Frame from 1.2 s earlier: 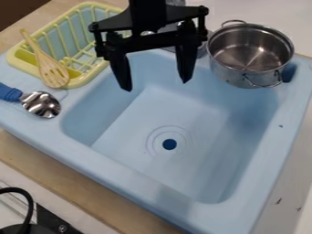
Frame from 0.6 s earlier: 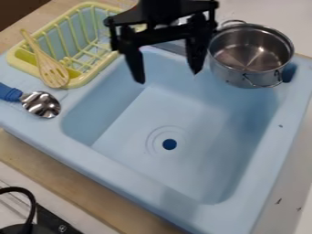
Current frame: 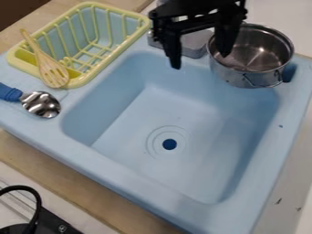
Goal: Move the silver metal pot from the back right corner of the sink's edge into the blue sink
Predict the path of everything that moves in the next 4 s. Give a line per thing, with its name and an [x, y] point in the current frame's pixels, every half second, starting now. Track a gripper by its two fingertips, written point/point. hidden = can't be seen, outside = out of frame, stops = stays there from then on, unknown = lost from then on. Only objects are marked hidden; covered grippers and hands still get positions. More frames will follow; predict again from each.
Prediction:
silver metal pot: [251, 55] [251, 55] [250, 56] [246, 58] [234, 61] [203, 93] [164, 116] [150, 128] [152, 132]
black robot gripper: [177, 68]/[224, 57] [194, 76]/[237, 62] [206, 86]/[238, 73] [209, 88]/[223, 80] [195, 90]/[201, 86] [161, 124]/[168, 119] [128, 147]/[135, 142] [114, 155]/[127, 148] [110, 151]/[139, 136]

